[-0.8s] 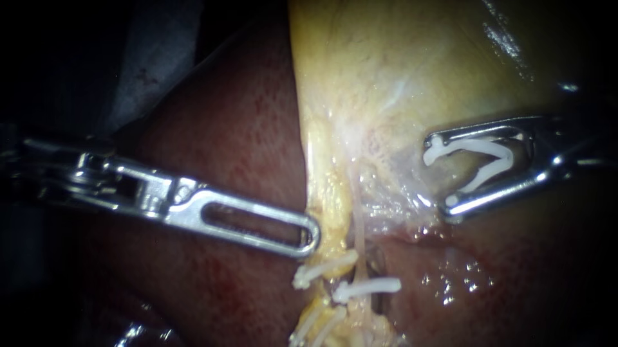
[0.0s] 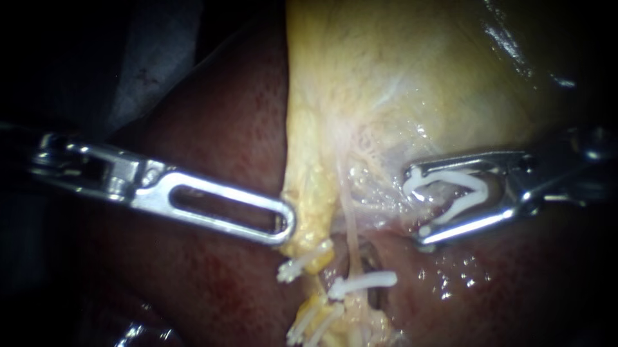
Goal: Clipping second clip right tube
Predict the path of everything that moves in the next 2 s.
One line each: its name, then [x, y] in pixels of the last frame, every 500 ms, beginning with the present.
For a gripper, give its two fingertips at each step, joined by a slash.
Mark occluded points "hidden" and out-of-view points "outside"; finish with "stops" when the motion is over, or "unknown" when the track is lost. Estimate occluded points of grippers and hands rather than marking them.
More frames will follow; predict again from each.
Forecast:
white surgical clip: [448, 200] [408, 237] [385, 258] [359, 258] [349, 257]
yellow gallbladder neck and duct: [311, 208] [295, 204] stops
left gripper: [295, 224]/[291, 225] [273, 209]/[268, 210] [267, 211]/[263, 212] stops
right gripper: [406, 172]/[421, 241] [372, 210]/[380, 278] [350, 232]/[359, 299] [324, 237]/[327, 296] [313, 254]/[315, 277]

